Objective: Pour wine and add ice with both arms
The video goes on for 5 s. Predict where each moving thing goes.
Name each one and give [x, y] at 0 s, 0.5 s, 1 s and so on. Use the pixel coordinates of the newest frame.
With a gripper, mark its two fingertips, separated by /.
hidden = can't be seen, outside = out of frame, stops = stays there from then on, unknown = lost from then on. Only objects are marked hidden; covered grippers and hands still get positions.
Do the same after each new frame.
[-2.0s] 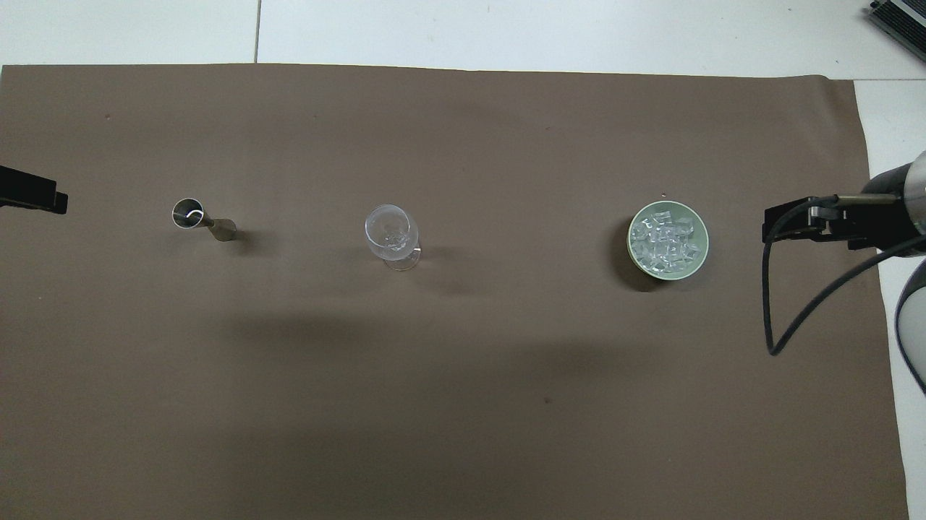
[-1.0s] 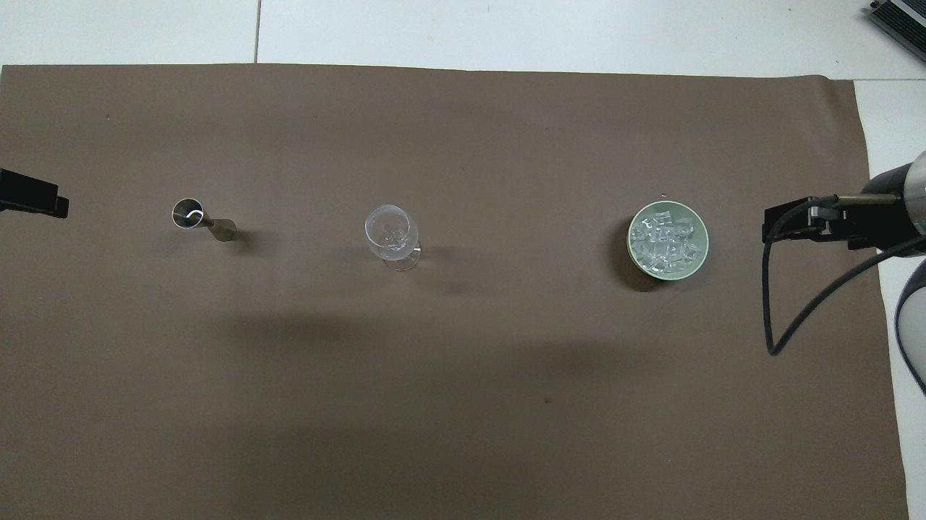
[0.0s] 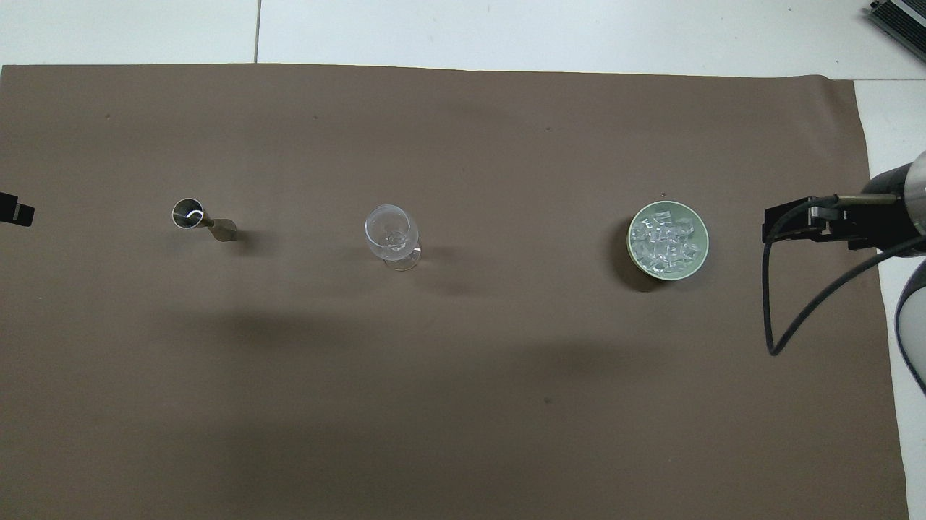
robot's left gripper: [24, 215]/outside [21, 221]/outside [26, 226]/outside [52, 220]/[42, 170] [97, 225]/[92, 174] [143, 230]/[142, 181] [176, 232]/[176, 183] [194, 240]/[197, 190] [203, 241]/[205, 191] [209, 234]/[210, 198] [212, 223]/[213, 209]
robot's right gripper: [847, 239]/[768, 233] [848, 241]/[769, 235] [881, 246]/[802, 235] stops

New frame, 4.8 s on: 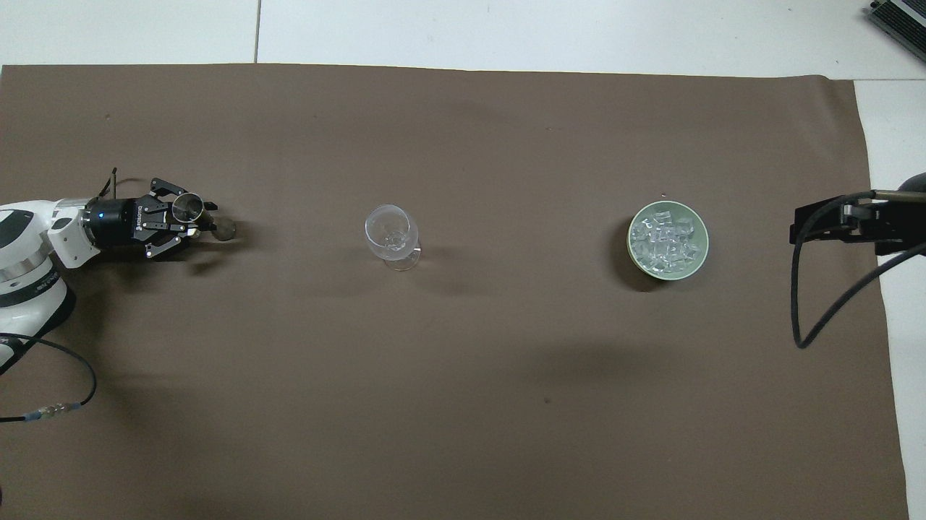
metal jigger: [203, 217] [201, 209] [204, 198] [230, 177] [266, 181] [287, 194] [300, 205] [326, 208] stops
robot's left gripper: [212, 225]/[212, 207] [212, 223]/[213, 210] [215, 206]/[216, 193] [247, 188]/[248, 174] [280, 188]/[281, 174] [304, 206]/[305, 193] [314, 215]/[314, 201] [339, 219]/[339, 206] [340, 215]/[339, 201] stops

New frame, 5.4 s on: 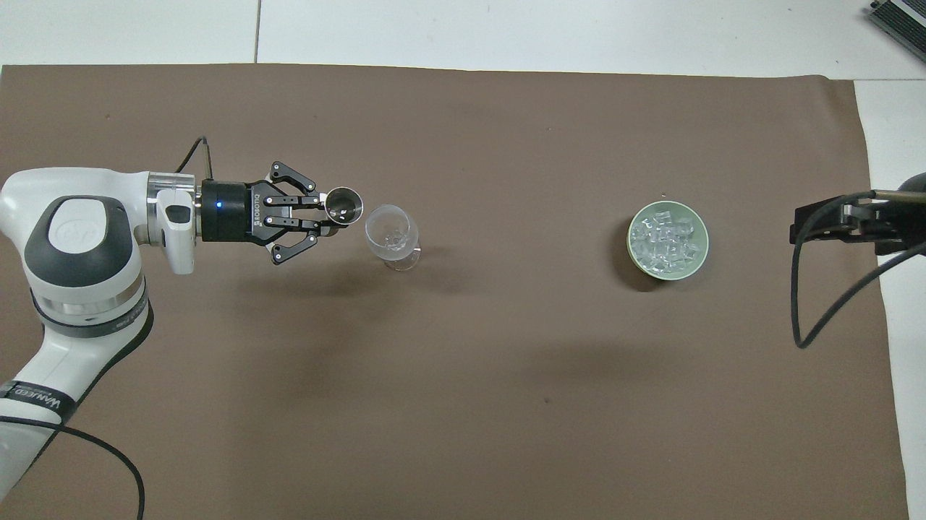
metal jigger: [340, 209] [333, 211] [333, 211] [338, 210] [343, 213] [344, 216] [349, 218] stops

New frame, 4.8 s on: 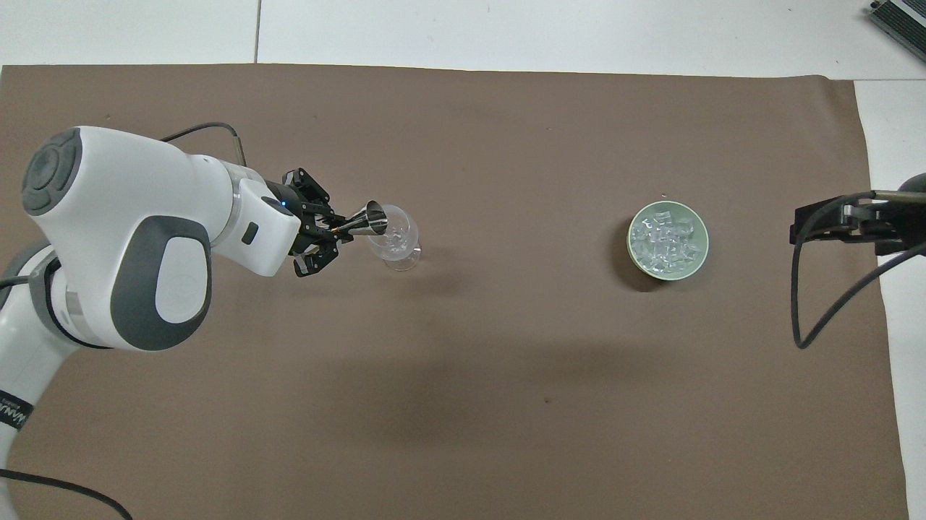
metal jigger: [360, 222] [350, 218] [354, 218] [354, 218] [357, 222] [357, 222] hidden hidden hidden [291, 186] [265, 182]
robot's left gripper: [347, 237]/[345, 223] [336, 232]/[333, 218] [340, 232]/[337, 218] [337, 233]/[334, 219] [333, 238]/[329, 224] [332, 240]/[329, 226] [334, 243]/[330, 228] [332, 243]/[328, 229] [333, 233]/[328, 219] [276, 210]/[270, 196] [258, 199]/[255, 185]
robot's right gripper: [874, 245]/[795, 235] [874, 245]/[795, 235] [874, 245]/[795, 235] [874, 245]/[795, 235] [874, 245]/[796, 235] [875, 245]/[796, 235] [875, 245]/[796, 235] [875, 245]/[796, 235] [876, 245]/[797, 235] [874, 232]/[796, 221] [799, 228]/[732, 223]

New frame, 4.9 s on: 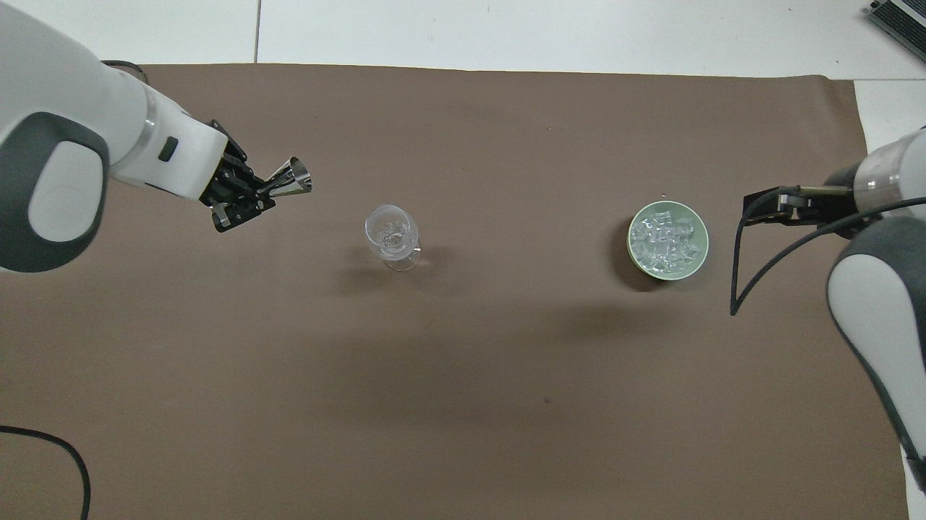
metal jigger: [284, 182] [195, 182] [174, 209] [155, 234] [153, 247] [160, 254] stops
robot's left gripper: [268, 204]/[264, 190] [197, 199]/[197, 185] [189, 221]/[190, 207] [155, 246]/[155, 233] [173, 251]/[172, 239] [176, 259]/[176, 247] [181, 262]/[180, 251] [179, 262]/[179, 249] [166, 276]/[164, 242] [106, 277]/[104, 236] [60, 254]/[60, 208]
robot's right gripper: [816, 225]/[747, 218] [740, 233]/[681, 231] [715, 241]/[661, 241] [699, 237]/[646, 242] [693, 234]/[650, 241] [686, 230]/[654, 235] [682, 230]/[655, 234] [676, 231]/[659, 233] [690, 213]/[672, 215] [740, 204]/[717, 205] [711, 198]/[688, 197]

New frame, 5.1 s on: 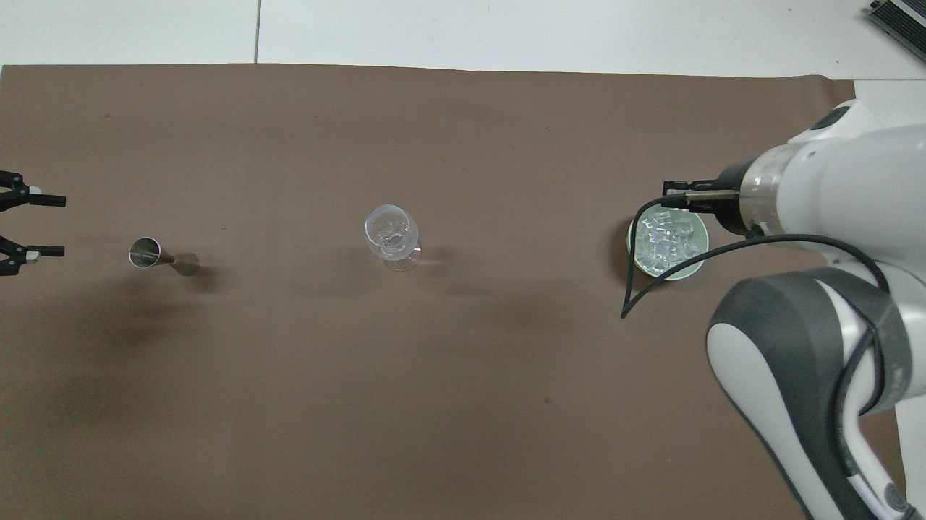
clear ice cube: hidden [547, 222] [444, 233] [384, 231] [379, 233] [379, 236] stops
robot's left gripper: [61, 247]/[62, 200] [105, 219]/[91, 172] [154, 208]/[109, 175] [136, 214]/[67, 193] [130, 213]/[49, 206] [129, 215]/[47, 208] [101, 219]/[19, 217] [109, 224]/[26, 221] [108, 225]/[26, 222] [85, 225]/[2, 222] [94, 226]/[11, 221]
robot's right gripper: [686, 199]/[664, 198] [561, 218]/[542, 208] [469, 232]/[450, 219] [408, 235]/[391, 222] [402, 231]/[385, 218] [402, 231]/[385, 219] [396, 230]/[379, 218] stops

